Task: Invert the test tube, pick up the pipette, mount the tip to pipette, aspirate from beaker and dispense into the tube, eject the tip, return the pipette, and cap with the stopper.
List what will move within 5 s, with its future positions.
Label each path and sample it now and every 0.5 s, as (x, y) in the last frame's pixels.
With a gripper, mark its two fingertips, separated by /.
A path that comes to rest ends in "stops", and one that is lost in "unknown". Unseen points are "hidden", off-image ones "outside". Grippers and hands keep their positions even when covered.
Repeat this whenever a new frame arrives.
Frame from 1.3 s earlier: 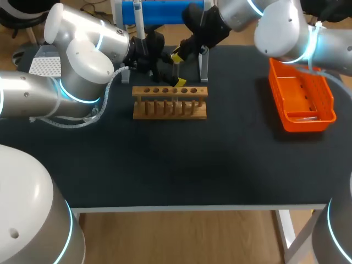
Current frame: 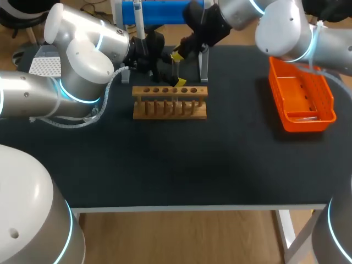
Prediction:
robot's right gripper: (172, 58)/(173, 54) (171, 58)/(171, 54) (171, 61)/(172, 58) (172, 63)/(173, 60) (171, 67)/(176, 54) (178, 64)/(182, 47) (181, 59)/(182, 46) (178, 53)/(178, 52) (175, 53)/(175, 53) (171, 53)/(171, 53) (170, 56)/(170, 56)

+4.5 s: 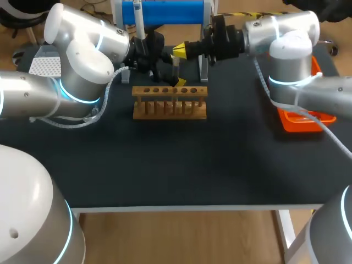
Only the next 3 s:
robot's right gripper: (171, 53)/(171, 53) (170, 56)/(170, 56) (171, 56)/(171, 56) (172, 51)/(172, 51) (183, 50)/(182, 39) (207, 67)/(208, 48) (210, 71)/(212, 52)

